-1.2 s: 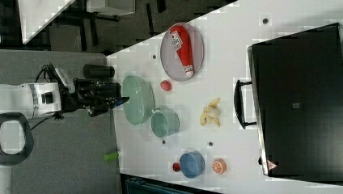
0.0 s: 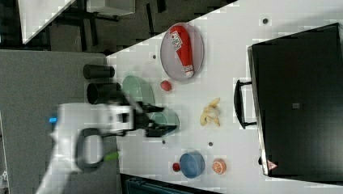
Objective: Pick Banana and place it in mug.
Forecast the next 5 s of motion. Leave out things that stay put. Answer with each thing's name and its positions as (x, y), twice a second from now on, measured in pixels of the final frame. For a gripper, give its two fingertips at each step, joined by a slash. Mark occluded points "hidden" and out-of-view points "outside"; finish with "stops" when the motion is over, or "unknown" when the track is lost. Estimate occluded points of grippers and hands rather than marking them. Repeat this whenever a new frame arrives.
peeled yellow toy banana: (211, 113) (212, 112) (212, 112) (203, 116) (190, 121) (148, 117) (127, 118) (139, 120) (151, 122) (161, 124) (162, 123)
black robot gripper: (165, 109)/(177, 127) (185, 109)/(197, 122) (206, 109)/(217, 118) (201, 114)/(210, 120) (189, 121)/(196, 125) (147, 118)/(154, 122) (126, 118)/(133, 123) (135, 118)/(142, 126) (144, 118)/(152, 129) (148, 116)/(157, 131) (130, 111)/(141, 129)

